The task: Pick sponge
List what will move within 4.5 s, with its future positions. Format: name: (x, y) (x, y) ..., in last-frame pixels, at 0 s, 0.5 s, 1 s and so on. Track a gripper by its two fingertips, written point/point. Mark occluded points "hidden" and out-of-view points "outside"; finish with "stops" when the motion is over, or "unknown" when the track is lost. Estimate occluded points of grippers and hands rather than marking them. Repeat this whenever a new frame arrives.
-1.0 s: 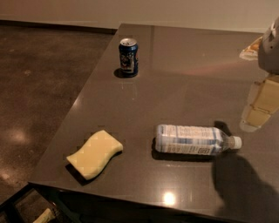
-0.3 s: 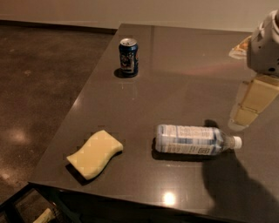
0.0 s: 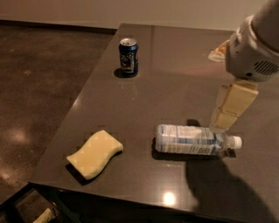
yellow sponge: (95, 155) (95, 155) (95, 155) (95, 155) (95, 155) (95, 155) (95, 155) (94, 155) (92, 158) (94, 147)
robot gripper: (216, 131)/(211, 58) (189, 137)/(177, 66) (164, 144)/(145, 74) (150, 154)/(124, 87) (138, 163)/(108, 98) (132, 170)/(100, 108) (127, 172)/(97, 116) (121, 169)/(97, 127) (111, 157)/(101, 139) (115, 146)/(105, 127)

